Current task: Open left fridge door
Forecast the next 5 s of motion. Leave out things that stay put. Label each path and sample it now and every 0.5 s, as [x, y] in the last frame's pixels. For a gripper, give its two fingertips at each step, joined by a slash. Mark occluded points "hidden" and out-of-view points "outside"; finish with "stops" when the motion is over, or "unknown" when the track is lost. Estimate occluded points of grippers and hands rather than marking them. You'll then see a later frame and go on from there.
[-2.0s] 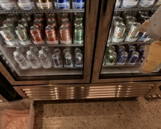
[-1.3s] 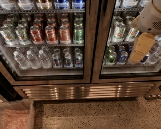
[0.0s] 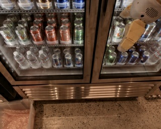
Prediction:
robot gripper with yellow fingers: [121, 15]/[119, 50] [111, 16]/[110, 48] [107, 14]/[104, 45] [107, 10]/[103, 39] [105, 9]/[100, 38] [100, 14]/[96, 40] [96, 14]/[92, 41] [96, 10]/[91, 36] [96, 10]/[90, 35] [96, 11]/[89, 36] [96, 13]/[88, 37]

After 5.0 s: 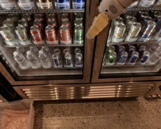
robot gripper with yellow fingers: [96, 13]/[88, 37] [95, 13]/[86, 38] [94, 13]/[85, 38] [94, 13]/[85, 38] [94, 12]/[85, 37] [95, 11]/[86, 37] [95, 11]/[86, 37] [95, 11]/[86, 35] [94, 12]/[86, 31] [93, 14]/[87, 26] [93, 14]/[88, 23]

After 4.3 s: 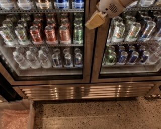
robot gripper with yellow fingers: [93, 13]/[87, 26] [93, 14]/[88, 24] [93, 14]/[88, 22] [93, 14]/[89, 20] [93, 14]/[90, 19] [93, 14]/[90, 19] [93, 14]/[90, 19] [93, 13]/[90, 18] stops

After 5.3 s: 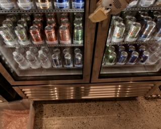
glass fridge door with steel frame: [48, 40] [48, 41] [48, 41] [48, 42] [48, 42] [48, 43] [48, 43] stops
robot gripper with yellow fingers: [94, 12]/[90, 16] [94, 11]/[90, 15] [94, 11]/[90, 15] [93, 12]/[89, 15] [94, 13]/[89, 17] [94, 15]/[90, 20] [94, 15]/[90, 21] [94, 16]/[90, 21] [94, 17]/[90, 23] [94, 19]/[90, 24] [94, 20]/[89, 33]

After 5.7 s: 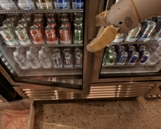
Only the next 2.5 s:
glass fridge door with steel frame: [47, 44] [47, 45] [47, 46] [46, 47] [32, 59] [10, 76]
robot gripper with yellow fingers: [93, 23]/[88, 49] [92, 27]/[89, 50] [91, 27]/[89, 50] [105, 25]/[108, 50] [122, 18]/[128, 52] [140, 10]/[147, 57]

